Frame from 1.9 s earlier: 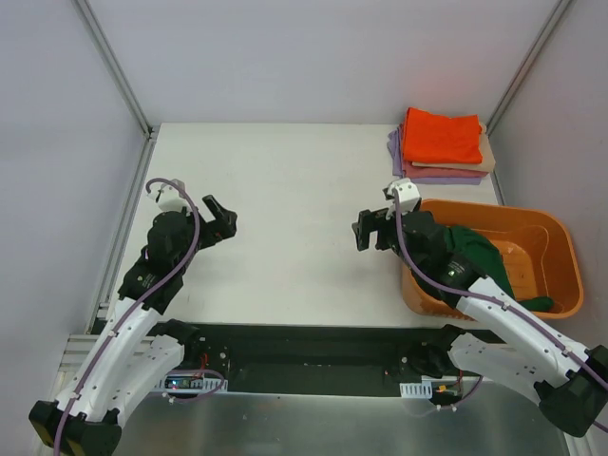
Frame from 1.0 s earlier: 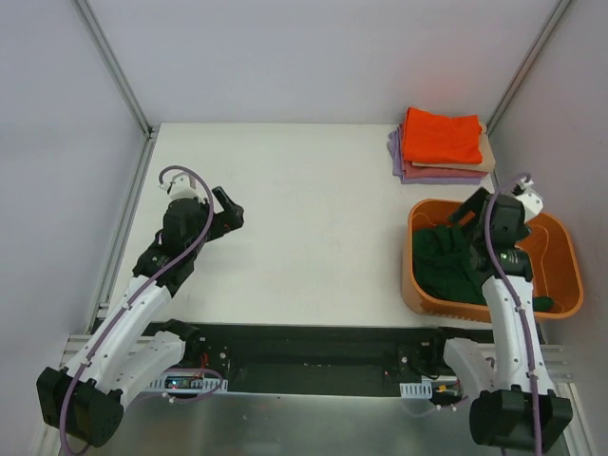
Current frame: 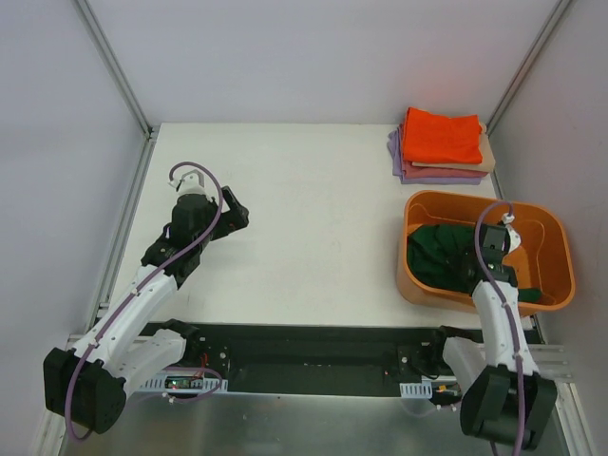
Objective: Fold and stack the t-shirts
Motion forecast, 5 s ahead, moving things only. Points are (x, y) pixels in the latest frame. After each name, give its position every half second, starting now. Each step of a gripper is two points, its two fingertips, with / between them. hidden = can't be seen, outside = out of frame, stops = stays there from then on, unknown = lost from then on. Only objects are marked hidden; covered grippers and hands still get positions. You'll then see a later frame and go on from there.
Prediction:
dark green t-shirt: (458, 262) (425, 200) (377, 142) (316, 194) (295, 226) (295, 226) (295, 226) (278, 229) (275, 229) (275, 229) (269, 183)
robot's left gripper: (215, 220)/(245, 210) (215, 219)/(246, 209) (212, 219)/(242, 209) (186, 235)/(215, 220) (216, 232)/(247, 220) (265, 231)/(282, 228) (268, 222)/(269, 222) (207, 224)/(207, 223) (206, 228)/(207, 227) (205, 228)/(206, 227) (164, 150)/(165, 149)
robot's right gripper: (454, 262)/(454, 262) (483, 206)/(483, 206) (396, 122)/(396, 122) (298, 151)/(310, 149) (332, 210)/(360, 202) (351, 214)/(380, 209) (349, 216)/(377, 211) (339, 217)/(366, 211) (329, 203)/(354, 200) (332, 205)/(334, 206) (357, 140)/(357, 140)

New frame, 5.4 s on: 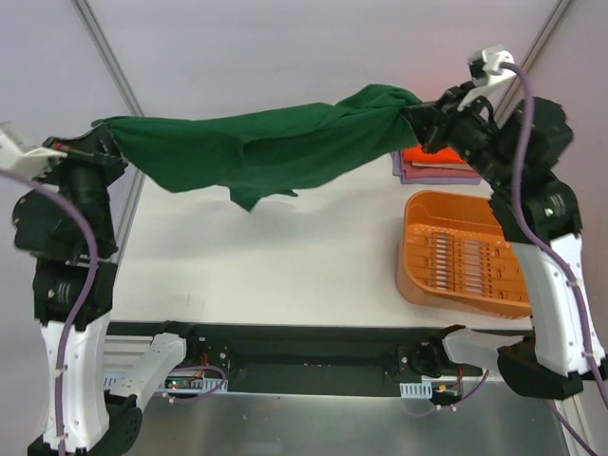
dark green t-shirt: (264, 147) (260, 194) (272, 200) (288, 194) (288, 194) (288, 194) (287, 195) (281, 198) stops
robot's left gripper: (102, 123)/(103, 122) (43, 96)/(44, 95) (174, 138)/(204, 128) (191, 198)/(221, 183) (197, 273)/(222, 251) (211, 281)/(221, 271) (213, 266)/(213, 266) (168, 248)/(168, 247) stops
robot's right gripper: (404, 107)/(404, 107) (420, 122)/(420, 122) (349, 181)/(379, 180) (341, 190)/(370, 189) (353, 210)/(383, 208) (354, 209)/(384, 208) (356, 211)/(386, 210) (327, 237)/(355, 224) (339, 279)/(362, 267) (345, 288)/(363, 279) (349, 284)/(366, 276)

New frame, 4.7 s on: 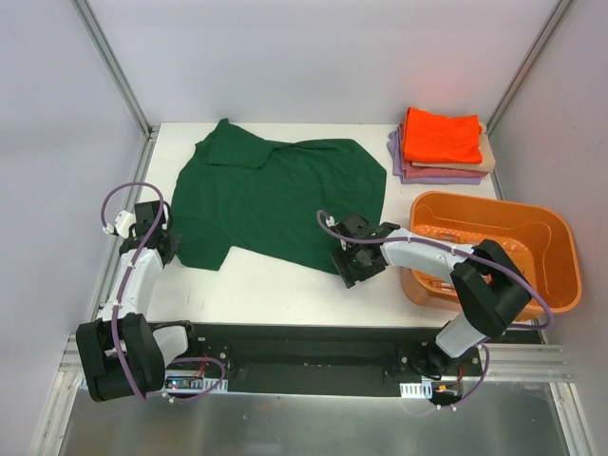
dark green t-shirt: (276, 199) (276, 199) (275, 196) (273, 190) (268, 168) (257, 167) (247, 195) (241, 211) (273, 230) (278, 225) (279, 226)
robot's left gripper: (171, 249)/(171, 248) (171, 250)/(171, 249) (171, 250)/(172, 249) (173, 240)/(173, 240) (147, 151)/(147, 150) (79, 75)/(80, 74) outside (36, 26)/(37, 25) (197, 125)/(198, 125) (210, 136)/(211, 136) (202, 148)/(202, 148)
robot's right gripper: (348, 286)/(366, 276) (350, 284)/(365, 276) (356, 276)/(360, 274) (358, 255)/(358, 255) (375, 160)/(375, 160) (411, 103)/(411, 103) (448, 123)/(448, 123) (418, 106)/(418, 106) (367, 150)/(367, 150) (364, 158)/(364, 158) (368, 151)/(369, 151)

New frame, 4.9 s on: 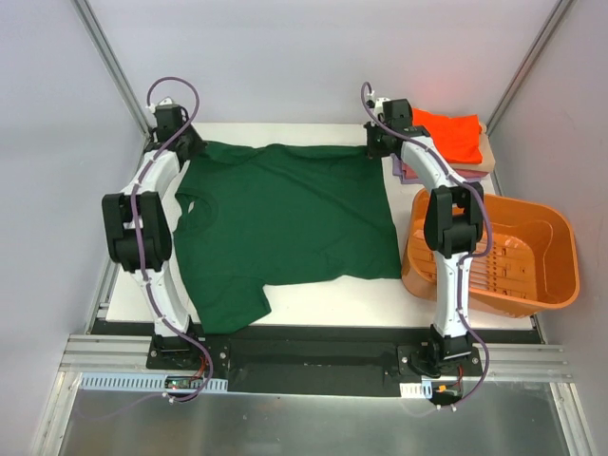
dark green t-shirt: (278, 224) (280, 233) (281, 237) (281, 239) (281, 239) stops
robot's left gripper: (204, 145)/(204, 144) (201, 175)/(201, 174) (201, 199)/(202, 199) (191, 234)/(213, 211) (187, 211)/(211, 187) (195, 217)/(215, 195) (195, 222)/(213, 199) (195, 223)/(213, 199) (194, 224)/(211, 200) (193, 225)/(210, 201) (182, 225)/(201, 200)
robot's right gripper: (367, 154)/(367, 154) (374, 152)/(374, 152) (378, 158)/(379, 158) (377, 166)/(395, 160) (353, 159)/(379, 150) (263, 221)/(284, 217) (241, 227)/(253, 223) (244, 228)/(250, 225) (247, 229)/(247, 229) (258, 232)/(258, 232) (259, 230)/(284, 217)

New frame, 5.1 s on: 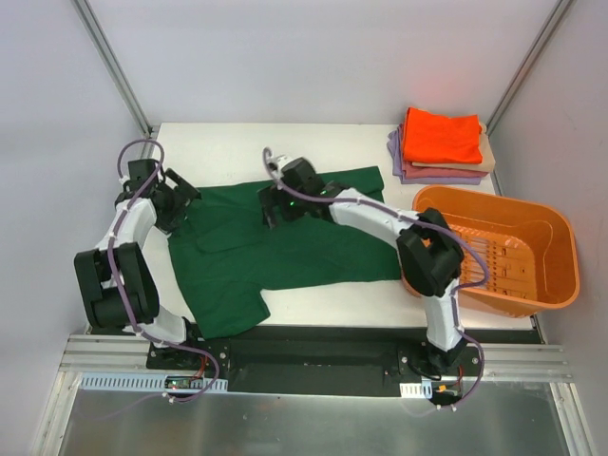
dark green t-shirt: (278, 243) (278, 243) (276, 243) (269, 227) (266, 215) stops
robot's left gripper: (180, 222)/(199, 197) (200, 192)/(224, 172) (179, 217)/(201, 197) (185, 186)/(205, 167) (186, 169)/(206, 149) (162, 194)/(185, 167) (176, 293)/(193, 263) (178, 305)/(188, 285) (184, 282)/(185, 281) (187, 269)/(187, 269) (187, 256)/(188, 255)
robot's right gripper: (265, 222)/(290, 210) (318, 181)/(344, 180) (343, 183)/(369, 187) (344, 176)/(370, 181) (344, 171)/(369, 174) (335, 189)/(365, 181) (358, 222)/(390, 220) (351, 219)/(382, 217) (346, 224)/(376, 220) (335, 274)/(357, 255) (360, 281)/(372, 268)

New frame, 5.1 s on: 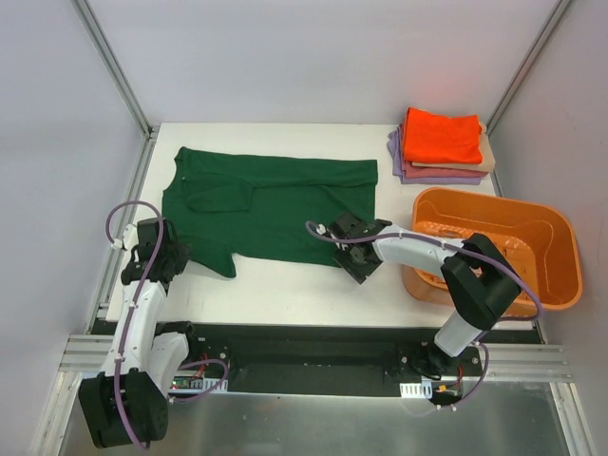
dark green t-shirt: (268, 211) (268, 210) (268, 203) (269, 193) (269, 189) stops
robot's left gripper: (187, 252)/(188, 252) (187, 244)/(187, 243) (186, 216)/(187, 215) (183, 183)/(183, 182) (183, 161)/(184, 160) (186, 161)/(201, 136) (195, 182)/(213, 157) (213, 197)/(227, 178) (217, 180)/(223, 173) (223, 171)/(223, 170) (239, 160)/(243, 158)
robot's right gripper: (362, 278)/(374, 266) (368, 269)/(369, 268) (367, 247)/(367, 247) (370, 215)/(370, 215) (368, 194)/(368, 194) (364, 180)/(383, 175) (326, 205)/(352, 196) (325, 216)/(350, 210) (327, 218)/(353, 212) stops

